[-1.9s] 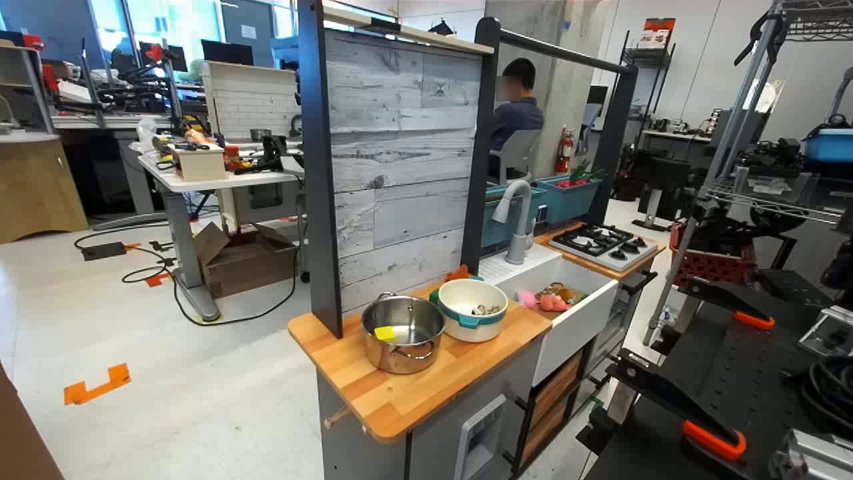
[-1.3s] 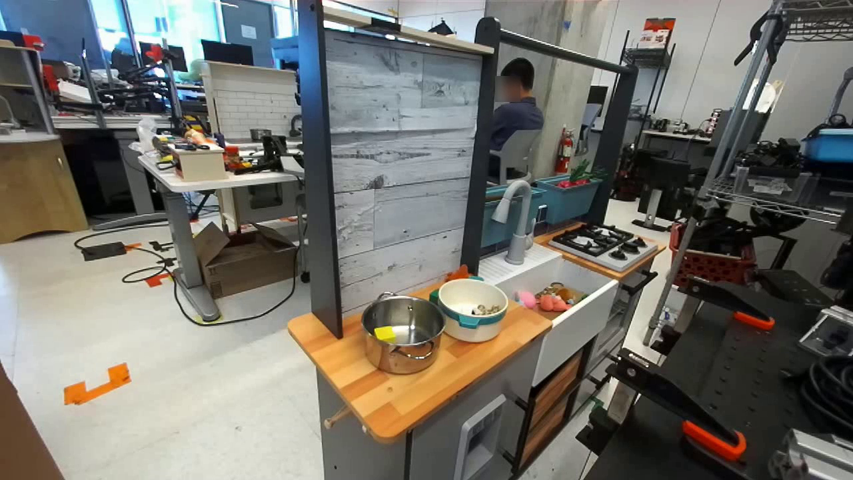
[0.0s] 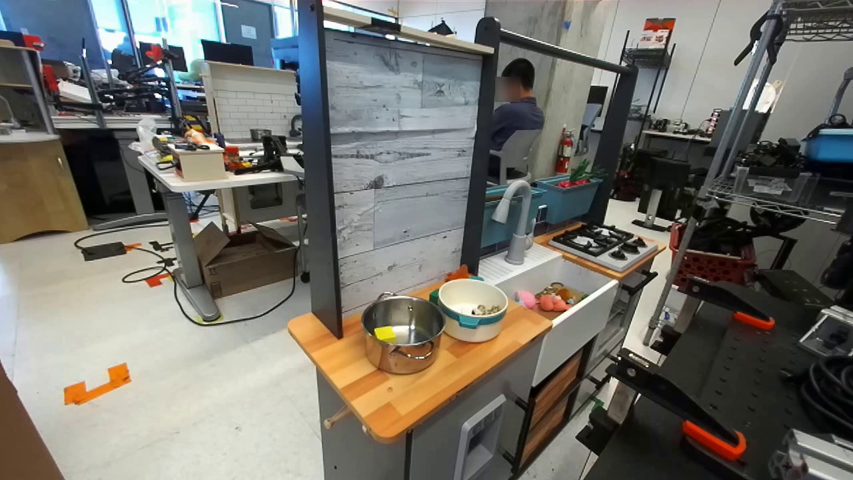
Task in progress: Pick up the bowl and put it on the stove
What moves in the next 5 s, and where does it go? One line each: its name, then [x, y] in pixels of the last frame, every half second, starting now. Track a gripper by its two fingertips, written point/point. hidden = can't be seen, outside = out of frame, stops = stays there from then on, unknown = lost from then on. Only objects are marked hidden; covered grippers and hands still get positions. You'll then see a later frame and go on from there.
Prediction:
white bowl with teal band: [472, 309] [472, 309] [472, 309] [472, 309] [472, 309] [471, 309] [467, 300] [474, 279] [518, 259] [548, 233] [569, 232]
gripper: outside [771, 73]/[750, 58] [675, 179]/[642, 179] [591, 230]/[551, 233] [537, 268]/[498, 273] [509, 294]/[472, 302] [496, 305]/[480, 309] [504, 280]/[501, 281] [548, 260]/[546, 261] [575, 239]/[573, 239] [597, 240]/[595, 239]

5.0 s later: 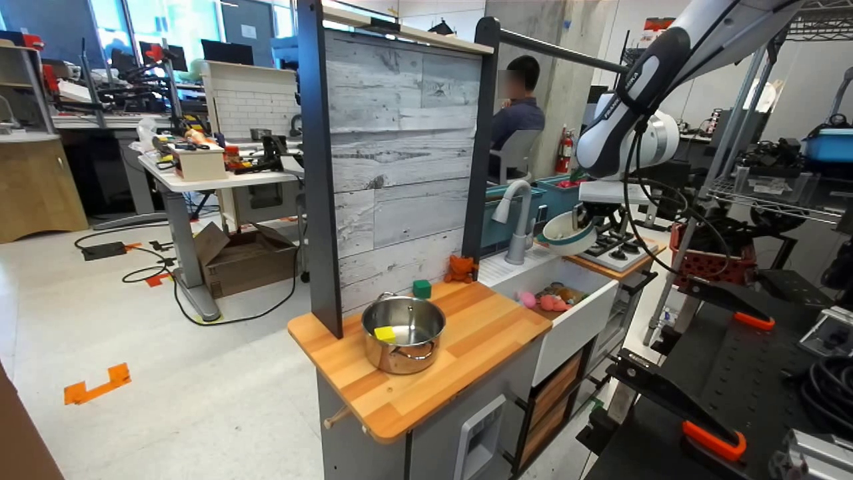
white bowl with teal band: [569, 232] [587, 220] [595, 211] [593, 210] [599, 216] [599, 225] stops
gripper: [597, 240]/[595, 239] [627, 244]/[625, 244] [620, 214]/[618, 213] [609, 229]/[608, 228] [614, 234]/[612, 233] [622, 233]/[618, 231] [622, 234]/[614, 229] [622, 234]/[614, 229] [625, 235]/[612, 228] [632, 234]/[608, 221] [625, 233]/[600, 219]

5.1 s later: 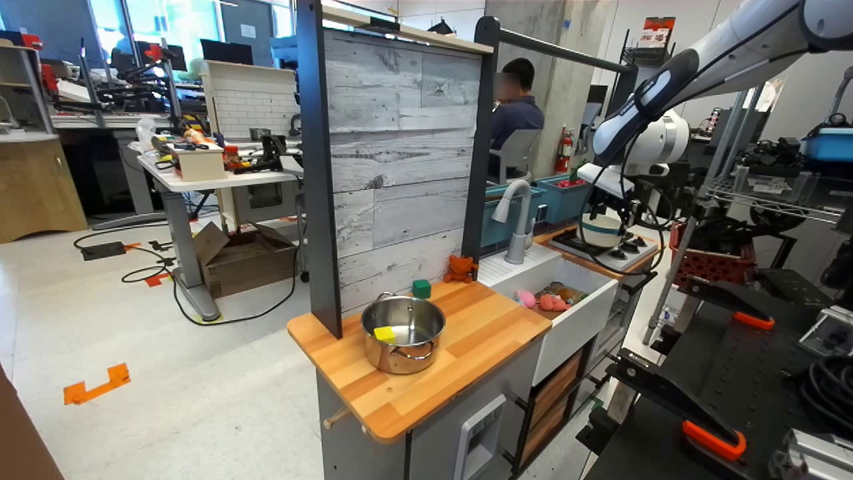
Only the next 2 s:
gripper: [621, 234]/[595, 220] [619, 235]/[591, 221] [614, 236]/[584, 222] [602, 225]/[570, 210] [605, 225]/[572, 210]

